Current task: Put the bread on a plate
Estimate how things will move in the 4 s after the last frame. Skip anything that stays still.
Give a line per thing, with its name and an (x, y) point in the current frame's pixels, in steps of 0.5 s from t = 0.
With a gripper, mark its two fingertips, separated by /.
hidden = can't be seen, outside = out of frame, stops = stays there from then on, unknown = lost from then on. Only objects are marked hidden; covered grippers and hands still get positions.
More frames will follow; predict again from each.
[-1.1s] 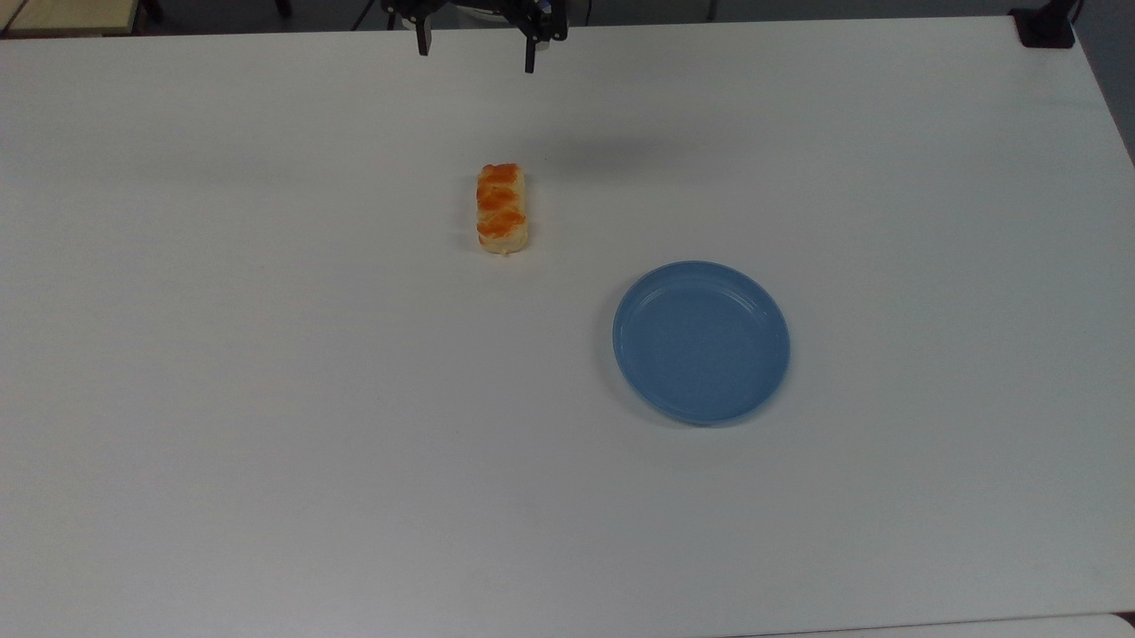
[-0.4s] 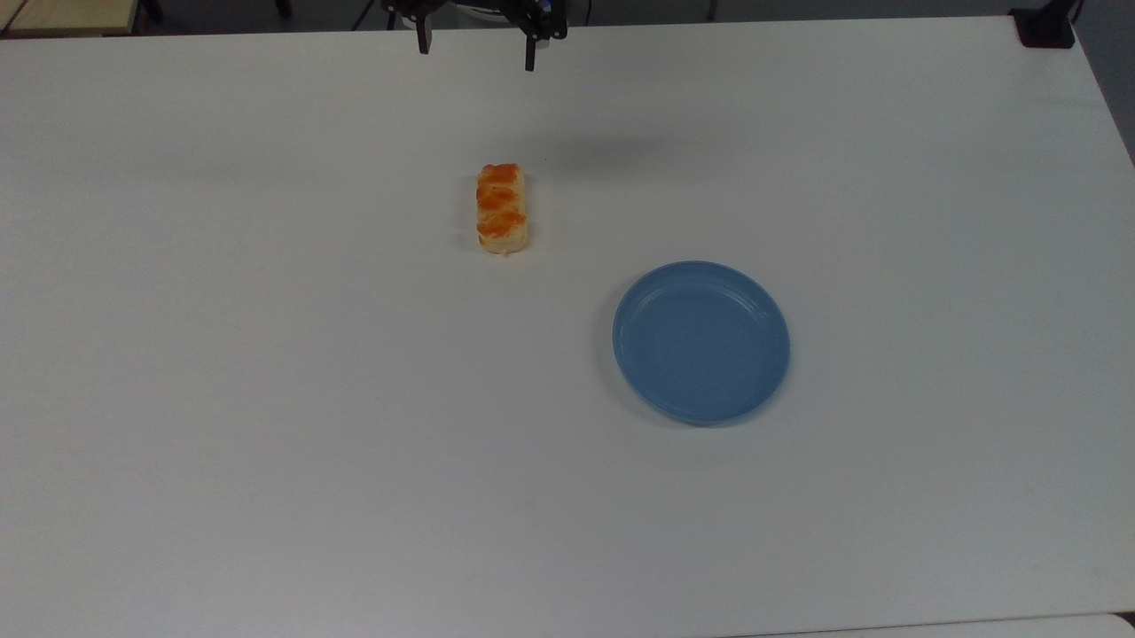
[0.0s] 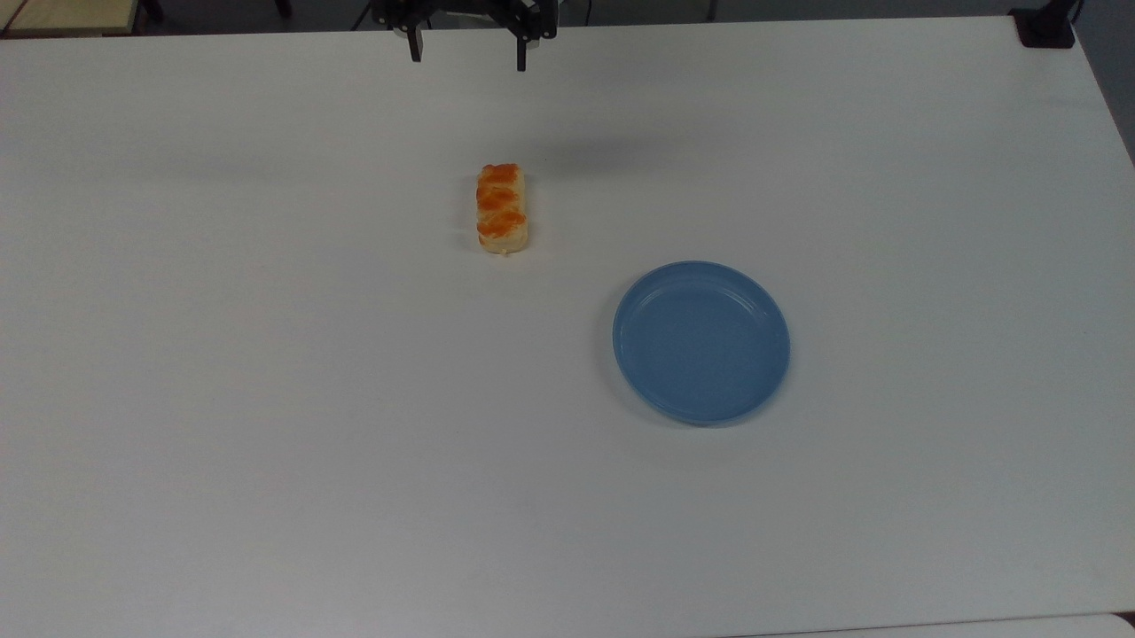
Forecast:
golden bread roll: (502, 209) (502, 209) (507, 209) (512, 220) (560, 247) (668, 303) (685, 339) stops
gripper: (421, 54)/(517, 63) (449, 143)/(529, 146) (480, 205)/(551, 203) (492, 218)/(530, 217) (528, 243)/(570, 246) (648, 295)/(691, 302) (659, 325)/(724, 339) (654, 316)/(737, 332) (492, 182)/(585, 194)

